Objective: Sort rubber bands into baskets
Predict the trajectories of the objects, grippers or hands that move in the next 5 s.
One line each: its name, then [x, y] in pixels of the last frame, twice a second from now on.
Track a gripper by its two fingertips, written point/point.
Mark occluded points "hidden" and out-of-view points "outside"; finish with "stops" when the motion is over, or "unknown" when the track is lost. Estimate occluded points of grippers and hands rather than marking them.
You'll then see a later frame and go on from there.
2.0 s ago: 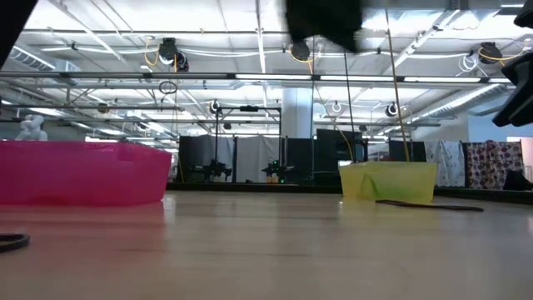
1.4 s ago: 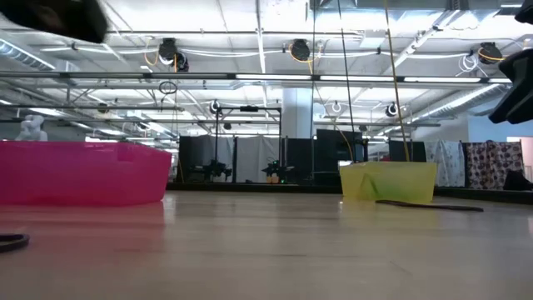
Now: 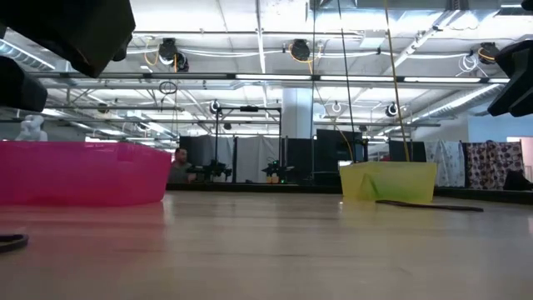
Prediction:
black rubber band: [429, 206] [429, 206] [429, 206] [429, 206] [429, 206] [429, 206] [429, 206] [429, 206] [429, 206] [452, 184] [475, 162]
robot's left gripper: outside outside outside outside outside outside [478, 124]/[495, 120] [428, 182]/[436, 183] [432, 214]/[439, 216] [434, 220]/[434, 220] [531, 124]/[531, 124]
robot's right gripper: [513, 112]/[492, 112] [514, 109]/[493, 110] [517, 109]/[496, 110] [527, 112]/[504, 112] [527, 111]/[504, 112] [527, 110]/[504, 111] [526, 110]/[503, 111] [524, 111]/[501, 110] [522, 111]/[499, 110] [521, 113]/[499, 111] [508, 123]/[494, 121]

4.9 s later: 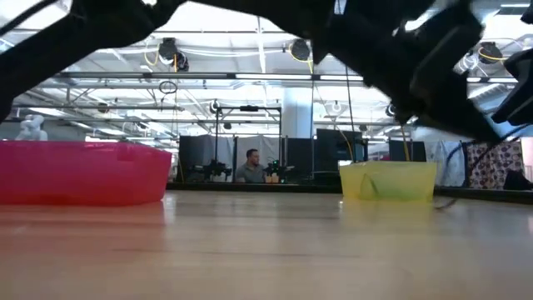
robot's left gripper: [498, 145]/[498, 145] outside outside outside outside [323, 48]/[324, 45] [250, 0]/outside [186, 25]/[191, 26] [167, 85]/[173, 83] [159, 109]/[164, 104] [152, 128]/[156, 122]
robot's right gripper: [512, 121]/[496, 119] [504, 124]/[492, 122] [505, 124]/[493, 122] [506, 124]/[494, 122] [510, 127]/[497, 125] [486, 125]/[478, 124] [443, 70]/[437, 76] [453, 13]/[441, 24] outside/[445, 12] [445, 37]/[436, 49] [448, 80]/[438, 89]

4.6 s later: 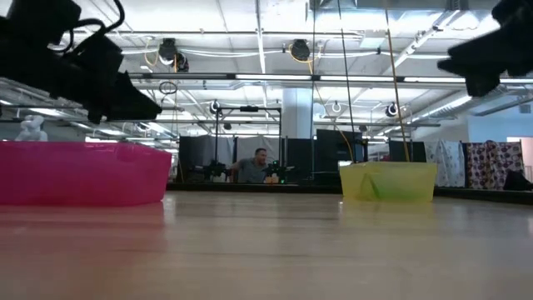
robot's left gripper: [157, 115]/[162, 109] [152, 127]/[157, 121] [147, 138]/[152, 133] stops
robot's right gripper: [447, 52]/[437, 63] [448, 80]/[438, 89] [443, 77]/[434, 84] [443, 82]/[435, 88] stops

